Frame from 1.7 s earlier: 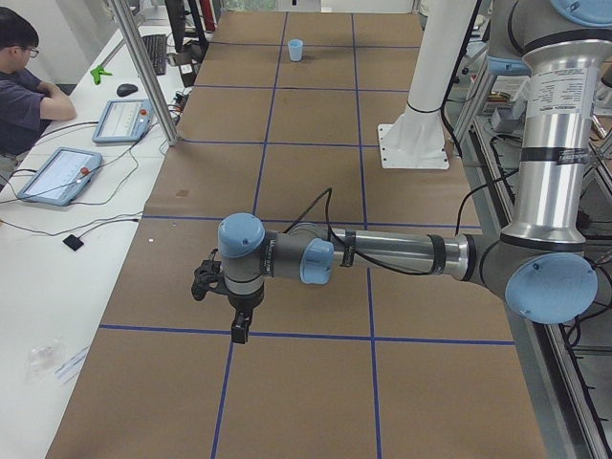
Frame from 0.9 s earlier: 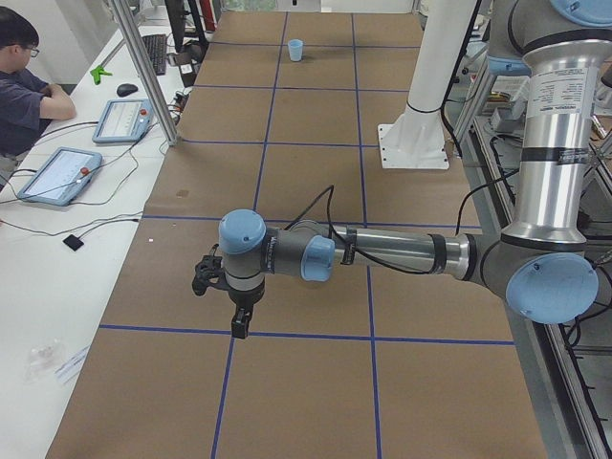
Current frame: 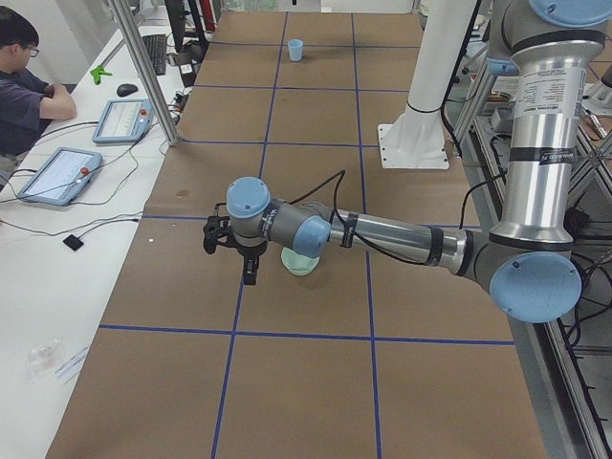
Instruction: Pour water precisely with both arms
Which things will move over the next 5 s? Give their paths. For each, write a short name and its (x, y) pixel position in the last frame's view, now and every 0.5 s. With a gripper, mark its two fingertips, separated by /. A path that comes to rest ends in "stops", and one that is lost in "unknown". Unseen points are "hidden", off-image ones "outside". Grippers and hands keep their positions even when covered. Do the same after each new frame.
pale green bowl: (300, 259) (300, 259) (300, 259) (300, 258) (301, 249) (302, 241) (298, 215) (284, 159) (286, 148) (287, 136) (288, 135)
robot's left gripper: (252, 280)/(256, 249) (278, 274)/(278, 246) (290, 280)/(290, 254) (298, 285)/(298, 261) (304, 284)/(303, 268) (311, 266)/(311, 265) (304, 230)/(304, 229) (296, 163)/(296, 162) (300, 142)/(300, 141) (298, 141)/(298, 140) (296, 146)/(296, 145)

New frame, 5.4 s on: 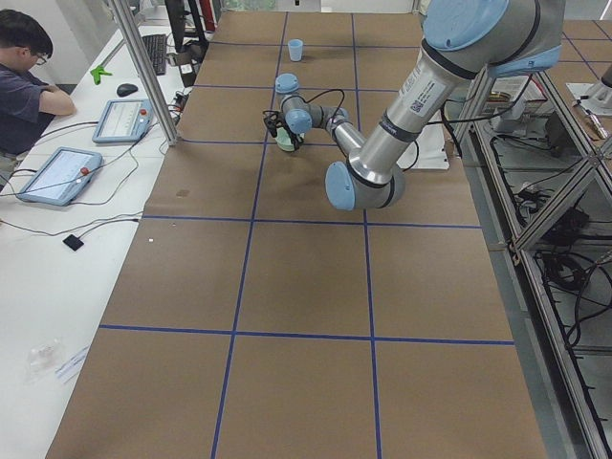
robot's left gripper: (297, 149)/(294, 144) (293, 140)/(284, 125) (286, 136)/(277, 120) (287, 135)/(278, 119) (288, 137)/(278, 121) (288, 138)/(279, 122) (289, 138)/(279, 122) (290, 140)/(280, 125) (290, 143)/(281, 127) (291, 149)/(282, 133) (291, 151)/(283, 135)
robot's right gripper: (299, 5)/outside (299, 4)/outside (307, 2)/outside (312, 14)/(317, 5) (313, 26)/(319, 16) (313, 41)/(320, 31) (310, 50)/(316, 39) (306, 55)/(312, 44) (301, 57)/(308, 46) stops

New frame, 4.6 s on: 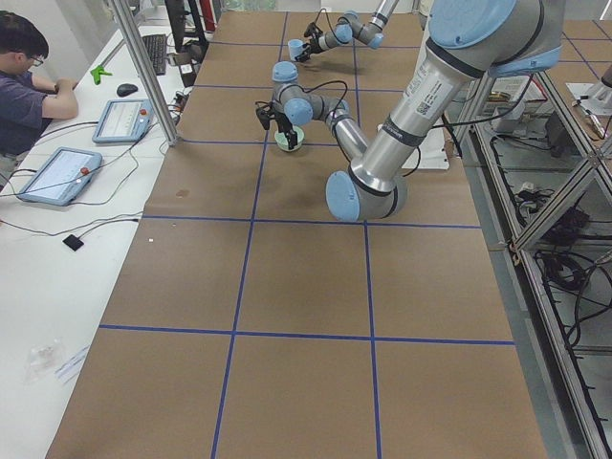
light blue cup: (295, 50) (295, 50) (295, 49) (294, 49) (292, 49) (285, 50) (278, 52) (274, 56) (282, 73) (290, 90) (293, 102)
robot's left gripper: (291, 149)/(282, 134) (291, 151)/(283, 136) (291, 152)/(283, 136) (291, 152)/(283, 136) (291, 152)/(283, 136) (291, 152)/(283, 136) (287, 156)/(281, 139) (268, 176)/(267, 157) (256, 199)/(260, 180) (249, 204)/(256, 185) (247, 212)/(256, 193)
robot's right gripper: (298, 58)/(304, 47) (297, 59)/(304, 47) (296, 57)/(303, 45) (294, 57)/(301, 46) (291, 58)/(298, 48) (288, 55)/(293, 47) (280, 53)/(282, 45) (276, 66)/(272, 57) (282, 82)/(273, 76) (297, 100)/(287, 95) (303, 113)/(292, 107)

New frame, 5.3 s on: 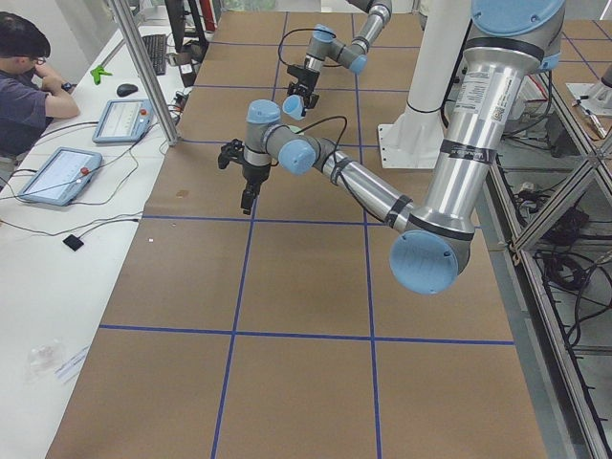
light blue cup: (294, 107) (295, 111) (297, 114) (297, 115) (297, 116) (297, 117) (296, 118) (296, 117) (293, 116) (287, 105) (280, 82)
robot's right gripper: (303, 116)/(292, 110) (305, 120)/(294, 114) (310, 122)/(298, 116) (311, 120)/(299, 114) (312, 122)/(300, 116) (312, 121)/(300, 114) (311, 121)/(299, 114) (312, 119)/(299, 112) (310, 120)/(298, 113) (300, 119)/(289, 111) (287, 93)/(280, 86)

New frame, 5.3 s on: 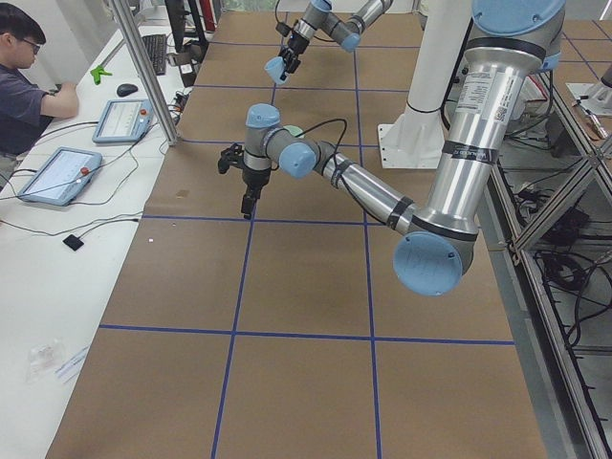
light blue cup: (276, 70) (282, 60) (289, 51) (295, 41) (300, 47) (303, 52) stops
robot's left gripper: (248, 218)/(256, 199) (247, 216)/(256, 198) (248, 213)/(257, 195) (249, 213)/(257, 194) (250, 213)/(258, 194) (250, 213)/(258, 195) (250, 213)/(258, 194) (250, 213)/(258, 194) (250, 212)/(258, 193) (251, 208)/(259, 189) (265, 185)/(270, 166)
robot's right gripper: (283, 79)/(277, 73) (286, 53)/(285, 46) (290, 42)/(292, 34) (295, 48)/(297, 40) (301, 58)/(302, 50) (304, 60)/(304, 52) (305, 60)/(305, 50) (306, 58)/(305, 49) (311, 53)/(308, 43) (309, 43)/(306, 33) (297, 22)/(292, 14)

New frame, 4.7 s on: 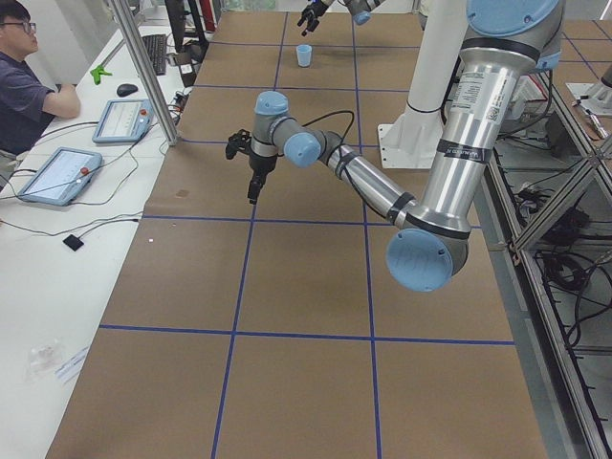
pale green bowl: hidden hidden (289, 139) (289, 139) (289, 139) (289, 139) (285, 134) (271, 142) (274, 186) (290, 236) (308, 269)
robot's left gripper: (254, 202)/(262, 184) (273, 173)/(276, 154) (284, 154)/(284, 134) (292, 153)/(290, 135) (293, 153)/(291, 136) (294, 153)/(292, 144) (291, 145)/(291, 144) (274, 146)/(274, 146) (272, 198)/(272, 198) (298, 255)/(298, 254) (314, 288)/(314, 287)
robot's right gripper: (304, 35)/(300, 26) (294, 16)/(290, 9) (293, 13)/(290, 5) stops

